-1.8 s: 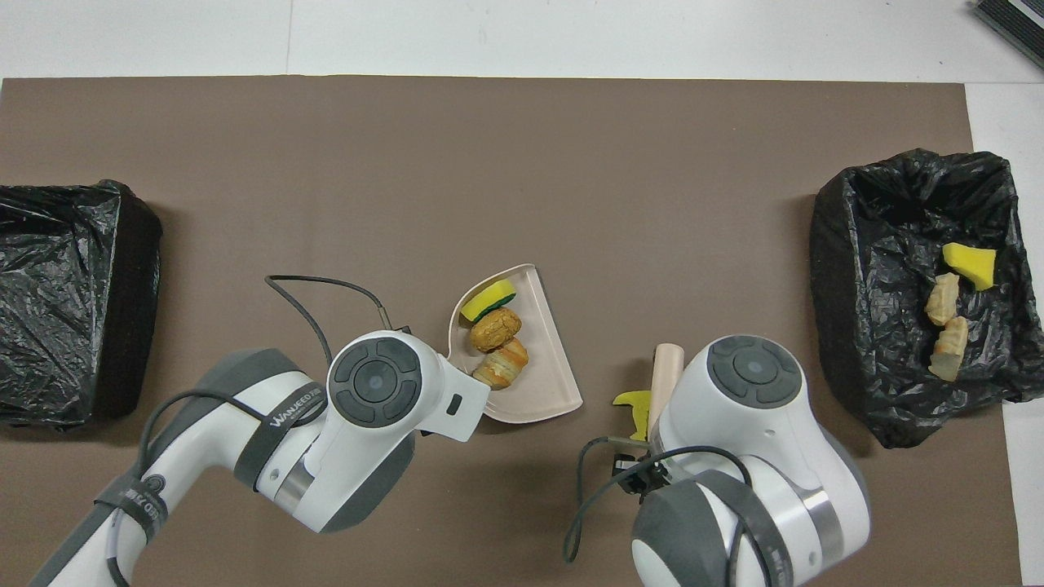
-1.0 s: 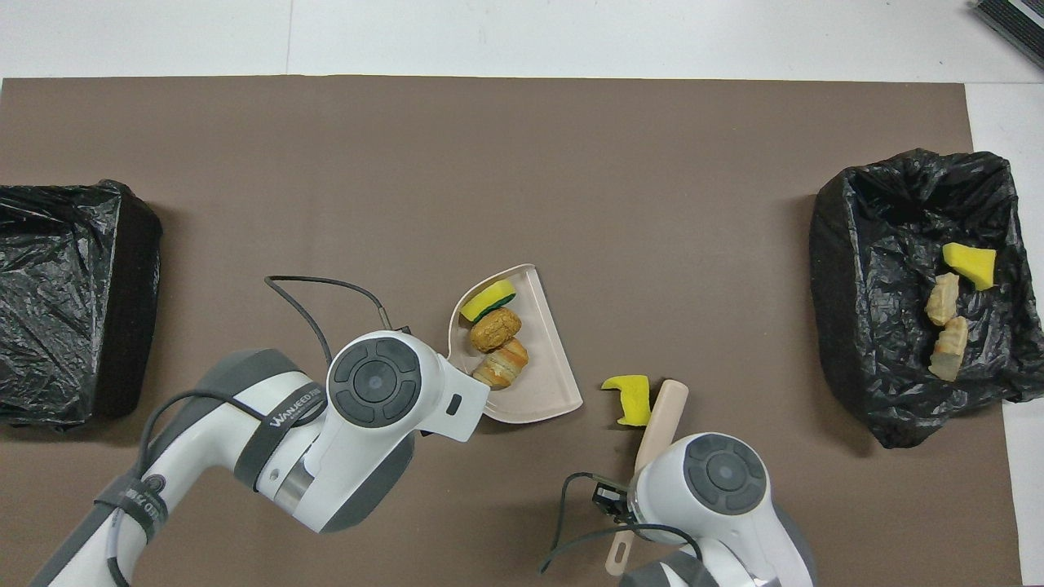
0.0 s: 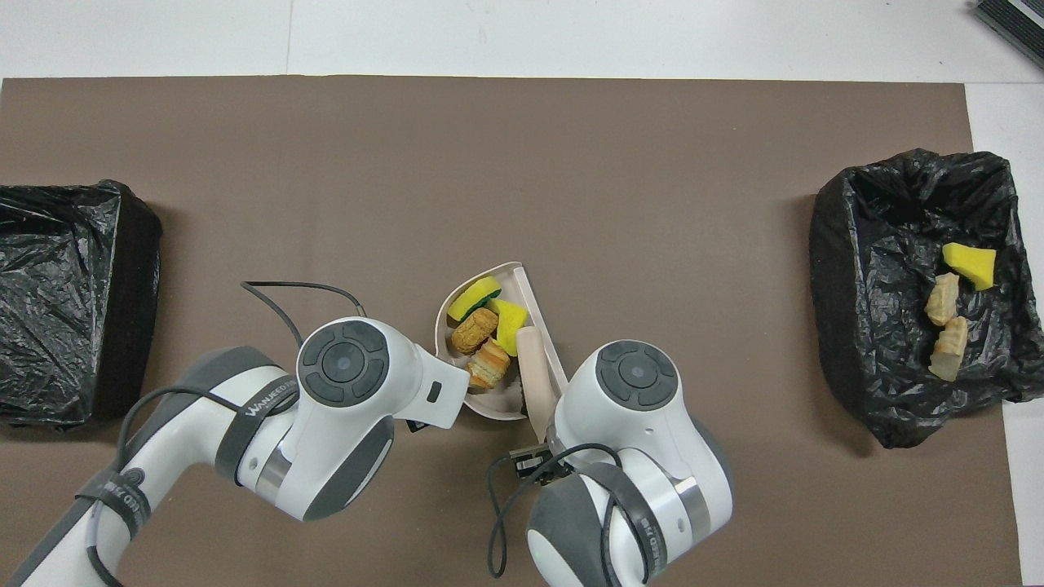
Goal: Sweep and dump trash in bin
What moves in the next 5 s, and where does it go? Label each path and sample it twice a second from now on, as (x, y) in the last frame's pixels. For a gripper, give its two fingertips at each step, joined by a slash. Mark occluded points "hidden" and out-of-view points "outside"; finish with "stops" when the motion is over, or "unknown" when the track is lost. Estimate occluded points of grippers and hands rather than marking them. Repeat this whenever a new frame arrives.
beige dustpan: (486, 346) (465, 319) (433, 278) (345, 232) (175, 222) (65, 257) (11, 323) (7, 373) (3, 366) (15, 279) (59, 216)
beige hand brush: (546, 426) (590, 418) (574, 440) (549, 463) (510, 483) stops
yellow and green sponge: (473, 297) (443, 273) (403, 238) (301, 199) (118, 190) (44, 199) hidden hidden (72, 303) stops
brown nugget: (475, 329) (452, 305) (418, 266) (326, 223) (154, 211) (83, 218) hidden hidden (73, 300) stops
striped bread piece: (486, 365) (473, 336) (446, 293) (365, 245) (206, 223) (83, 253) (10, 289) hidden (59, 367) stops
yellow sponge scrap: (509, 323) (495, 286) (460, 242) (365, 188) (189, 162) (71, 195) (8, 266) (10, 312) (29, 284) hidden (34, 276)
robot's left gripper: (414, 387)/(406, 368) (403, 376)/(392, 359) (374, 335)/(359, 321) (244, 298)/(222, 290) (60, 314)/(35, 311) outside outside outside outside outside outside
robot's right gripper: (565, 473)/(548, 476) (622, 464)/(604, 468) (593, 497)/(574, 500) (535, 529)/(518, 531) (530, 522)/(496, 526) (578, 482)/(506, 486) (699, 388)/(618, 398) (819, 320)/(735, 330) (901, 302)/(813, 306) (1000, 282)/(911, 281) (1006, 262)/(915, 261)

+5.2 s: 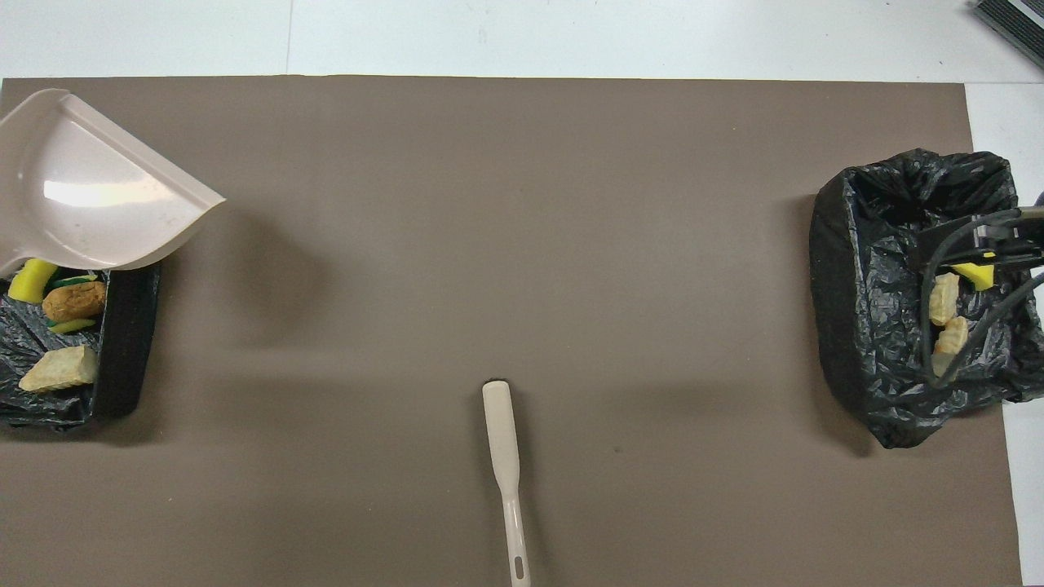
beige dustpan: (88, 204) (278, 198) (450, 231) (507, 254) stops
robot's left gripper: (112, 285)/(86, 275) (375, 281)/(350, 280) (514, 307)/(493, 309) (523, 316)/(503, 317) (535, 300)/(489, 307) (462, 261)/(400, 276) (364, 243)/(295, 253) (234, 256)/(152, 263) (122, 273)/(22, 286) (111, 300)/(12, 308) (85, 307)/outside

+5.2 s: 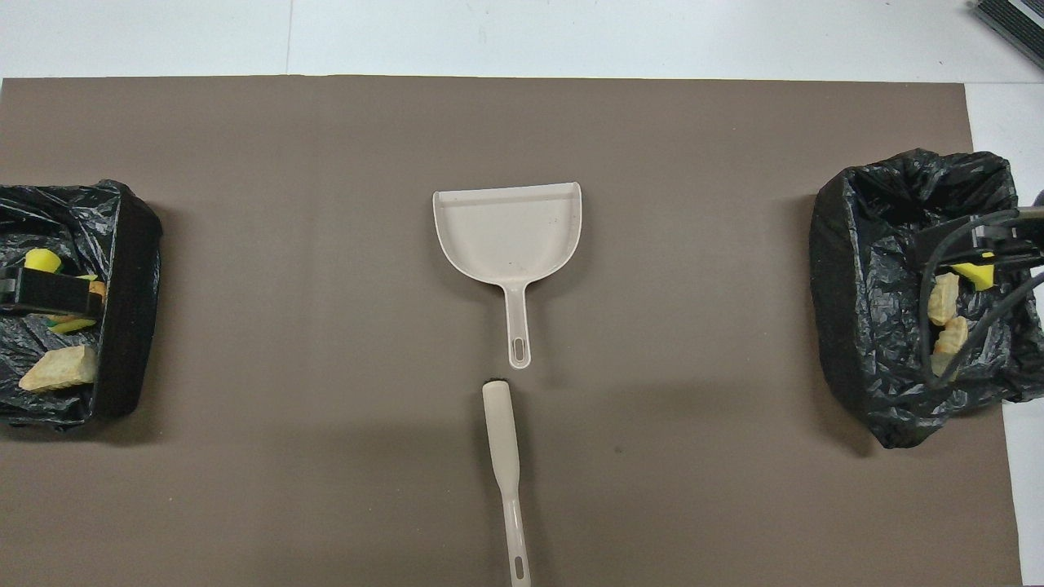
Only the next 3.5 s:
robot's right gripper: (1004, 261)/(914, 261) (1004, 261)/(914, 261) (1004, 261)/(914, 261) (1004, 261)/(914, 261) (1004, 261)/(914, 261) (1004, 261)/(914, 261) (1017, 263)/(925, 262) (1022, 285)/(929, 284)

